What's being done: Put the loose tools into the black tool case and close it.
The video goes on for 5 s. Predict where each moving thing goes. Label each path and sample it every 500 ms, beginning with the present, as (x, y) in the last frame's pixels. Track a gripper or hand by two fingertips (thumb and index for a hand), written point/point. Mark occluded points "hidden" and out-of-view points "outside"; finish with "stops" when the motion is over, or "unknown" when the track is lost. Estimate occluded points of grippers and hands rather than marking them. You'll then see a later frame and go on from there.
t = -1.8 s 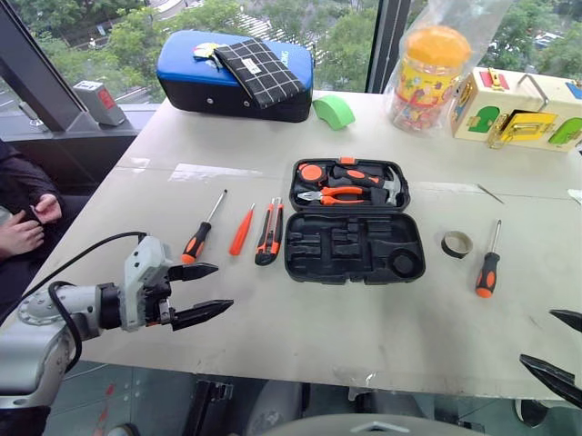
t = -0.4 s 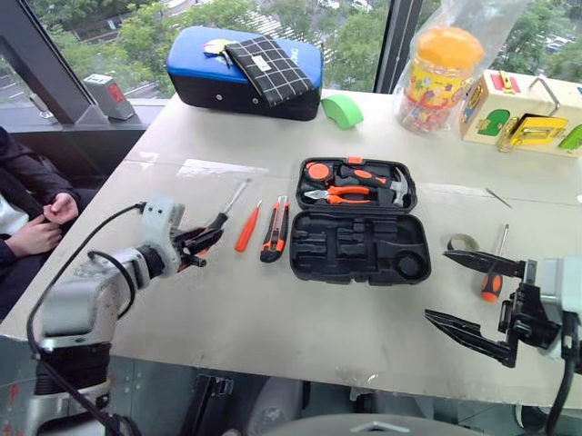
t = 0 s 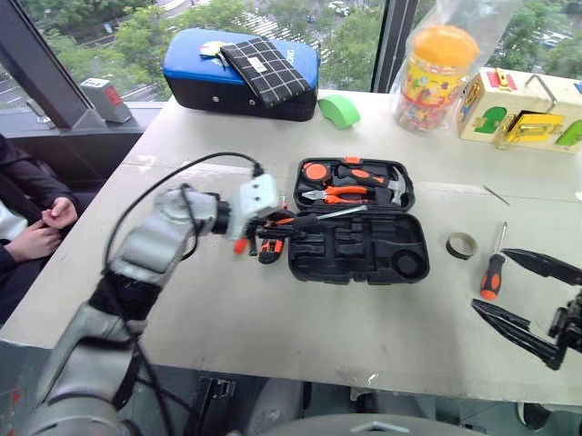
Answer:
black tool case: (357, 223) (354, 220) (350, 218) (354, 219) (356, 220) (355, 219) (353, 219) (341, 217) (346, 217) (347, 218) (340, 225)
black and orange screwdriver: (312, 218) (321, 218) (329, 219) (332, 220) (334, 219) (334, 219) (333, 219) (320, 218) (325, 218) (326, 220) (321, 225)
black and orange screwdriver: (496, 265) (493, 263) (490, 262) (493, 264) (495, 266) (496, 267) (495, 264) (495, 218) (366, 218) (366, 229) (359, 240)
orange and black utility knife: (274, 231) (272, 231) (270, 232) (273, 232) (275, 231) (275, 231) hidden (257, 231) (264, 233) stops
roll of black tape: (461, 245) (459, 244) (457, 243) (460, 245) (462, 246) (462, 245) (460, 244) (446, 237) (451, 241) stops
left gripper: (301, 217)/(305, 233) (309, 199)/(311, 219) (316, 182)/(318, 206) (331, 205)/(332, 212) (336, 210)/(337, 214) (334, 195)/(335, 205) (349, 219)/(353, 251) (330, 220)/(336, 260) (245, 249)/(258, 284) (240, 251)/(258, 287) (245, 243)/(262, 279)
right gripper: (501, 250)/(471, 302) (502, 255)/(471, 307) (504, 261)/(471, 312) (499, 262)/(464, 311) (495, 260)/(457, 301) (501, 256)/(460, 280) (500, 263)/(481, 274) (494, 215)/(486, 228) (363, 213)/(362, 223) (372, 224)/(371, 235) (357, 204)/(355, 221)
hand on the left: (44, 221)/(57, 231) (40, 223)/(55, 232) (37, 224)/(52, 233) (45, 223)/(60, 233) (49, 220)/(64, 230) (46, 220)/(61, 230) (44, 223)/(59, 233) (27, 239)/(43, 248) outside outside outside
hand on the right: (52, 213)/(44, 216) (49, 215)/(40, 217) (45, 216)/(36, 218) (55, 216)/(45, 217) (59, 214)/(49, 215) (56, 214)/(46, 215) (54, 215)/(44, 217) (37, 230)/(26, 232) (35, 224)/(25, 226) (38, 219)/(30, 222) (31, 221)/(24, 224)

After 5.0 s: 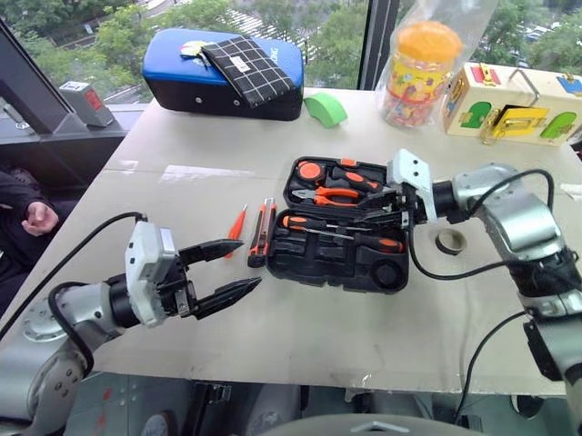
orange voltage tester pen: (236, 232) (234, 233) (238, 231) (236, 225) (271, 197) (308, 227) (316, 239) stops
roll of black tape: (450, 242) hidden hidden (454, 243) (462, 246) (457, 244) stops
left gripper: (245, 243)/(262, 279) (242, 242)/(260, 277) (239, 237)/(252, 252) (230, 230)/(241, 232) (262, 197)/(270, 207) (294, 222)/(297, 236) (305, 229)/(306, 248) (306, 222)/(306, 234) (310, 226)/(311, 231) (300, 213)/(302, 217) (286, 222)/(291, 223)
right gripper: (357, 204)/(355, 221) (366, 236)/(366, 242) (382, 233)/(374, 269) (397, 234)/(385, 294) (421, 245)/(401, 301) (442, 252)/(417, 308) (451, 255)/(423, 312) (448, 257)/(420, 313) (446, 260)/(417, 315) (440, 263)/(412, 317) (437, 260)/(410, 314)
hand on the left: outside outside outside outside outside outside outside (34, 198)/(40, 205) (39, 203)/(48, 210) (37, 206)/(47, 211) (42, 202)/(52, 209)
hand on the right: (31, 221)/(24, 224) (29, 224)/(22, 229) (35, 219)/(28, 223) (41, 215)/(34, 220) (49, 211)/(43, 213) (44, 213)/(37, 217) (35, 210)/(28, 211) (31, 211)/(24, 215) (36, 214)/(34, 225) (35, 214)/(38, 226) (41, 212)/(44, 224)

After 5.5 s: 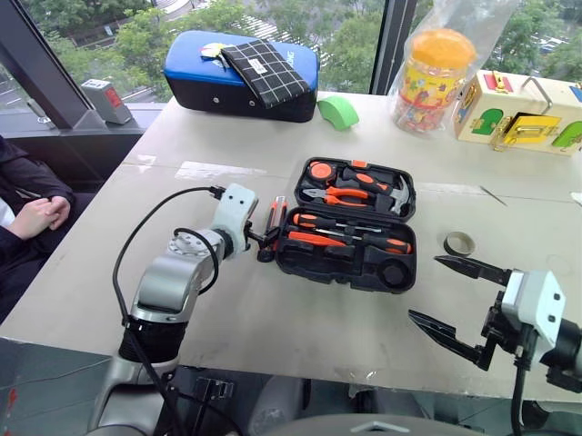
orange and black utility knife: (272, 230) (269, 229) (269, 228) (274, 206) (309, 232) (331, 261) (331, 264) stops
left gripper: (273, 231)/(280, 230) (266, 231)/(278, 229) (262, 235)/(279, 236) (262, 211)/(281, 219) (295, 224)/(301, 243) (315, 246)/(313, 271) (315, 248)/(312, 274) (328, 248)/(325, 268) (335, 254)/(335, 258) (337, 246)/(338, 261) (335, 236)/(338, 267)
right gripper: (434, 258)/(408, 312) (433, 258)/(408, 312) (432, 259)/(408, 313) (434, 260)/(409, 314) (464, 267)/(438, 322) (483, 271)/(456, 326) (483, 271)/(454, 326) (478, 269)/(449, 324) (473, 269)/(444, 324) (465, 264)/(442, 310) (456, 254)/(440, 286)
hand on the left: (47, 199)/(57, 206) (48, 199)/(58, 206) (50, 198)/(59, 208) (51, 197)/(61, 209) (50, 199)/(61, 209) (48, 201)/(58, 211) (45, 203)/(56, 212) (45, 204)/(55, 213) (55, 204)/(65, 214) (57, 205)/(67, 214) (51, 205)/(61, 214)

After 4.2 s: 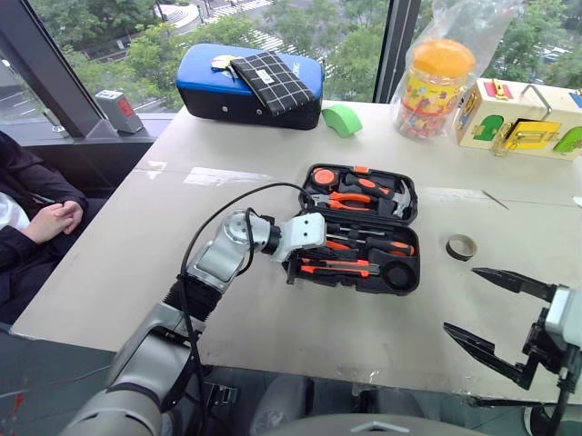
black tool case: (352, 229) (350, 228) (349, 227) (346, 225) (343, 225) (346, 226) (347, 226) (345, 225) (342, 225) stops
black and orange screwdriver: (334, 229) (332, 228) (330, 226) (326, 225) (324, 225) (327, 225) (328, 225) (325, 225) stops
black and orange screwdriver: (372, 243) (370, 243) (369, 242) (366, 242) (364, 241) (367, 241) (367, 242) (365, 241) (362, 240) stops
orange voltage tester pen: (322, 243) (320, 243) (318, 243) (315, 243) (312, 243) (316, 243) (316, 243) (314, 243) stops
orange and black utility knife: (335, 268) (333, 267) (331, 267) (328, 266) (326, 266) (328, 267) (329, 267) (327, 266) stops
roll of black tape: (461, 248) (460, 246) (458, 245) (457, 243) (429, 250) (400, 266) (395, 271) (393, 272) (389, 271) stops
left gripper: (337, 253)/(337, 257) (336, 242)/(338, 263) (335, 232)/(339, 269) (323, 226)/(336, 277) (308, 241)/(320, 291) (298, 252)/(304, 303) (295, 245)/(306, 293) (295, 215)/(307, 244) (299, 181)/(302, 186) (301, 181)/(303, 185) (293, 178)/(295, 183)
right gripper: (471, 270)/(443, 324) (462, 260)/(441, 300) (452, 250)/(439, 276) (447, 249)/(442, 257) (421, 259)/(419, 266) (398, 273)/(394, 282) (391, 263)/(385, 286) (386, 225)/(378, 255) (387, 189)/(386, 194) (395, 190)/(394, 195) (398, 188)/(397, 194)
hand on the left: (61, 205)/(71, 214) (54, 205)/(65, 214) (48, 205)/(59, 214) (41, 206)/(52, 214) (39, 208)/(50, 217) (41, 205)/(52, 214) (42, 205)/(53, 214) (39, 206)/(51, 215) (35, 209)/(47, 218) (30, 211)/(42, 221) (30, 212)/(43, 221)
hand on the right: (55, 213)/(63, 226) (48, 213)/(56, 227) (41, 213)/(50, 227) (34, 214)/(43, 229) (32, 216)/(41, 230) (34, 213)/(43, 228) (35, 213)/(44, 227) (32, 215)/(42, 229) (29, 218)/(38, 232) (26, 220)/(35, 235) (26, 221)/(34, 235)

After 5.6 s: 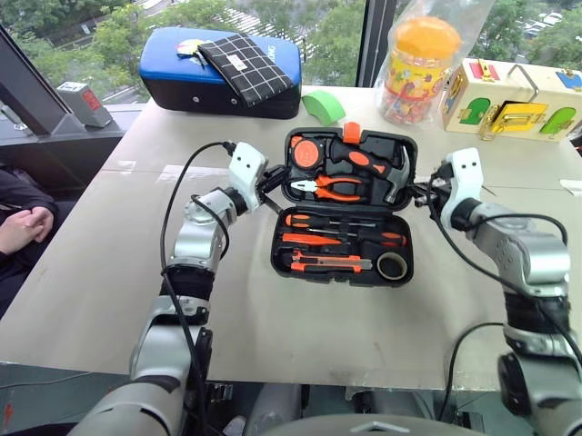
black tool case: (346, 207) (342, 226) (340, 246) (343, 251) (343, 251) (342, 251) (340, 248) (337, 240) stops
left gripper: (286, 167)/(290, 172) (272, 210)/(275, 215) (255, 262)/(256, 268) (278, 267)/(278, 271) (300, 246)/(300, 252) (301, 242)/(301, 248) (302, 242)/(302, 248) (296, 243)/(297, 249) (297, 247)/(298, 251) (301, 244)/(301, 249) (303, 243)/(303, 248)
right gripper: (408, 186)/(407, 191) (400, 242)/(400, 247) (387, 305)/(386, 311) (378, 325)/(378, 330) (349, 318)/(349, 324) (317, 299)/(316, 305) (327, 290)/(327, 296) (331, 279)/(331, 285) (343, 278)/(342, 283) (337, 266)/(337, 271) (334, 272)/(333, 277)
hand on the right: (25, 220)/(34, 234) (24, 221)/(32, 235) (25, 219)/(33, 233) (30, 215)/(38, 230) (31, 215)/(40, 229) (30, 216)/(38, 230) (28, 219)/(36, 234) (23, 224)/(31, 239) (25, 229)/(29, 243) (27, 231)/(32, 243) (32, 232)/(35, 243)

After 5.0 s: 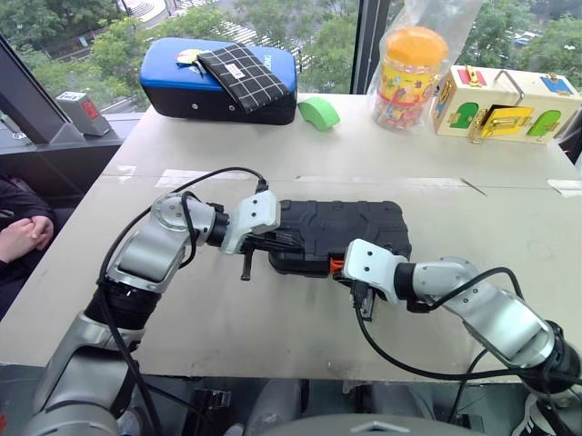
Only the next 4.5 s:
right gripper: (334, 272)/(333, 277) (335, 261)/(334, 266) (341, 260)/(340, 264) (335, 273)/(334, 278) (333, 275)/(332, 279) (336, 278)/(336, 282) (326, 270)/(324, 275) (333, 264)/(331, 269) (329, 260)/(327, 265) (325, 258)/(323, 263)
hand on the left: (29, 220)/(39, 231) (32, 222)/(41, 232) (39, 223)/(47, 233) (40, 221)/(49, 232) (40, 221)/(49, 232) (41, 221)/(50, 232) (44, 219)/(52, 230) (45, 219)/(53, 230) (45, 222)/(53, 233) (45, 224)/(53, 235)
hand on the right: (32, 232)/(35, 243) (34, 234)/(37, 246) (41, 234)/(43, 246) (42, 233)/(45, 245) (42, 232)/(45, 245) (43, 232)/(45, 244) (45, 231)/(47, 243) (45, 231)/(48, 243) (46, 233)/(49, 246) (46, 236)/(49, 249)

